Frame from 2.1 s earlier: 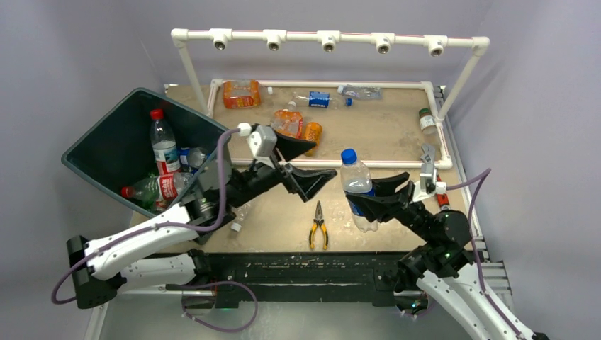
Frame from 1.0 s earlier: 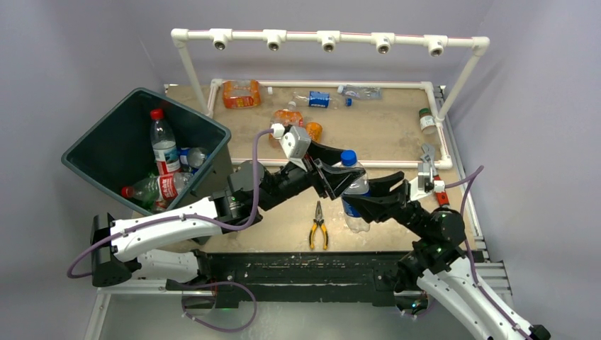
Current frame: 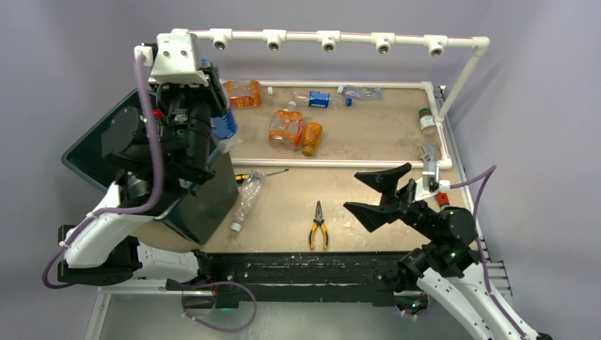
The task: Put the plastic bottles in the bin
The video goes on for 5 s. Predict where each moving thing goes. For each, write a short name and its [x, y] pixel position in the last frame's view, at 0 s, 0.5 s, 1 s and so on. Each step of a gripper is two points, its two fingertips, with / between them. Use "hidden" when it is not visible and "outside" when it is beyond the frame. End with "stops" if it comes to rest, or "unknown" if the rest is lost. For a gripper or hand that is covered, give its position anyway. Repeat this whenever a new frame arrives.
blue-capped Pepsi bottle: [219, 109] hidden hidden [119, 129] hidden hidden [179, 162] stops
robot's left gripper: [202, 64]/[218, 64] [166, 52]/[181, 50] [110, 56]/[124, 52] [108, 106]/[118, 102] [99, 122]/[130, 100] [144, 60]/[181, 42] [297, 97]/[335, 111] [308, 172]/[338, 189] [297, 186]/[325, 197] [305, 204]/[330, 216] [311, 212]/[334, 225]
robot's right gripper: [345, 201]/[355, 174] [340, 203]/[349, 177] [337, 208]/[343, 181] [342, 217]/[348, 189] [339, 215]/[344, 188] [331, 206]/[340, 184] [342, 182]/[359, 173] [352, 175]/[375, 182] [375, 143]/[398, 157] [414, 120]/[437, 136] [423, 115]/[446, 127]

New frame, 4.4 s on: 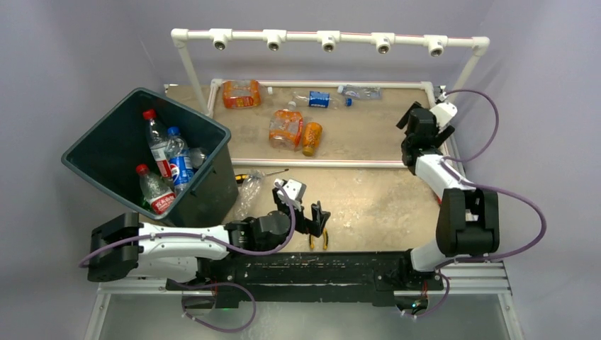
green-capped bottle: hidden hidden hidden hidden hidden hidden hidden [371, 130] [365, 170] [354, 187] [349, 197]
robot's left gripper: [303, 200]/[329, 212] [310, 212]/[333, 224] [311, 218]/[334, 231] [315, 218]/[337, 231] [316, 219]/[338, 232] [316, 218]/[338, 230] [307, 206]/[331, 217] [312, 173]/[341, 184] [296, 155]/[330, 161] [292, 164]/[314, 176] [321, 167]/[344, 189]
robot's right gripper: [410, 119]/[433, 134] [422, 115]/[445, 128] [421, 122]/[442, 131] [419, 120]/[440, 128] [417, 126]/[433, 133] [415, 130]/[426, 135] [392, 109]/[404, 114] [360, 141]/[372, 143] [358, 181]/[366, 174] [348, 201]/[352, 189] [349, 212]/[350, 197]

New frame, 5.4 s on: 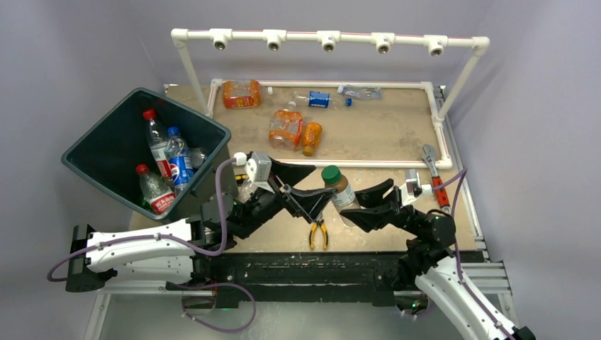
green-capped bottle: [343, 195] [339, 200] [332, 208] [336, 202] [330, 192] [321, 182] [314, 173] hidden hidden [133, 133] hidden
robot's left gripper: [316, 166]/[336, 188] [313, 168]/[332, 190] [325, 170]/[345, 189] [318, 171]/[335, 189] [320, 175]/[334, 192] [323, 178]/[331, 187] [290, 117]/[304, 124] [221, 41]/[242, 41] [129, 56]/[149, 51] [126, 92]/[140, 88] [118, 134]/[145, 121]
robot's right gripper: [341, 209]/[342, 195] [338, 214]/[339, 199] [331, 224]/[330, 209] [335, 218]/[335, 203] [329, 215]/[329, 202] [327, 221]/[326, 205] [341, 219]/[346, 187] [336, 211]/[346, 185] [333, 211]/[343, 185] [339, 216]/[346, 186] [339, 217]/[347, 187]

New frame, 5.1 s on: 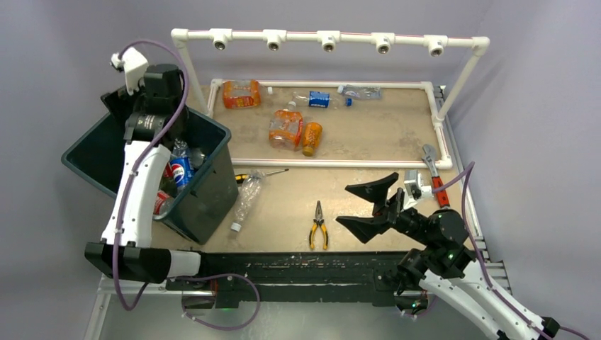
small orange bottle: [311, 138] [311, 138] [311, 138] [311, 138] [311, 138] [312, 138] [314, 139] [318, 141] [329, 160] [346, 184] [346, 190]
robot's left gripper: [116, 118]/[148, 100] [198, 55]/[238, 41] [291, 145]/[325, 158] [276, 178]/[307, 185] [266, 186]/[295, 191] [262, 189]/[291, 195] [262, 190]/[290, 195] [264, 193]/[292, 197] [274, 192]/[302, 197] [314, 197]/[334, 212] [334, 205]/[348, 221]
robot's right gripper: [337, 216]/[345, 187] [324, 207]/[335, 183] [318, 203]/[336, 196] [334, 163]/[351, 169] [309, 136]/[330, 142] [303, 131]/[324, 136] [307, 132]/[325, 136] [311, 134]/[326, 137] [325, 141]/[338, 144] [338, 176]/[345, 172] [340, 183]/[346, 180]

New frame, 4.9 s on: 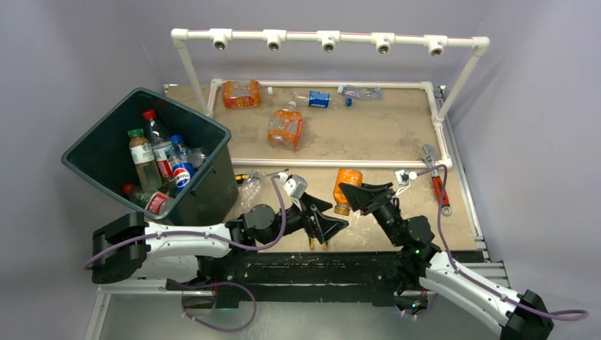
small orange bottle: [347, 190] [344, 191] [341, 192] [337, 188] [325, 164] [326, 178] [323, 189] [327, 187] [327, 188] [332, 194] [348, 196]
robot's left gripper: [333, 205]/[347, 221] [333, 200]/[347, 212] [338, 206]/[346, 212] [340, 207]/[347, 213] [319, 176]/[329, 186] [313, 193]/[312, 207] [308, 178]/[301, 187] [314, 176]/[307, 183] [313, 180]/[307, 187] [321, 188]/[316, 198] [324, 189]/[319, 200]
robot's right gripper: [340, 183]/[346, 180] [336, 184]/[342, 181] [335, 186]/[341, 182] [334, 187]/[339, 183] [346, 174]/[363, 163] [363, 186]/[382, 165] [335, 206]/[351, 185] [324, 202]/[340, 182] [324, 204]/[340, 181] [334, 215]/[345, 185] [331, 217]/[338, 194]

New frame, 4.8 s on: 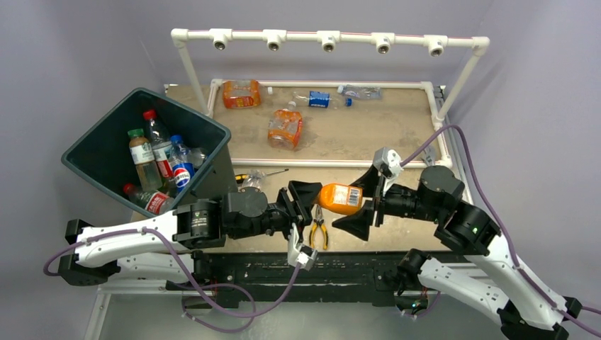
small orange bottle: [335, 197] [363, 195] [383, 191] [377, 185] [376, 183] [373, 182] [316, 135] [254, 83] hidden [131, 139] hidden
robot's left gripper: [322, 188]/[317, 199] [326, 188]/[321, 199] [307, 148]/[328, 185] [336, 168]/[357, 191] [348, 159]/[359, 168] [363, 163]/[369, 167] [357, 156]/[366, 161] [206, 58]/[226, 56] [160, 65]/[176, 62] [117, 125]/[131, 118] [117, 146]/[150, 129]
robot's right gripper: [332, 220]/[341, 190] [333, 215]/[338, 196] [375, 203]/[385, 182] [364, 195]/[371, 178] [358, 193]/[366, 176] [354, 193]/[362, 176] [343, 196]/[355, 171] [349, 198]/[362, 173] [340, 198]/[354, 175] [344, 204]/[355, 179] [345, 205]/[357, 181]

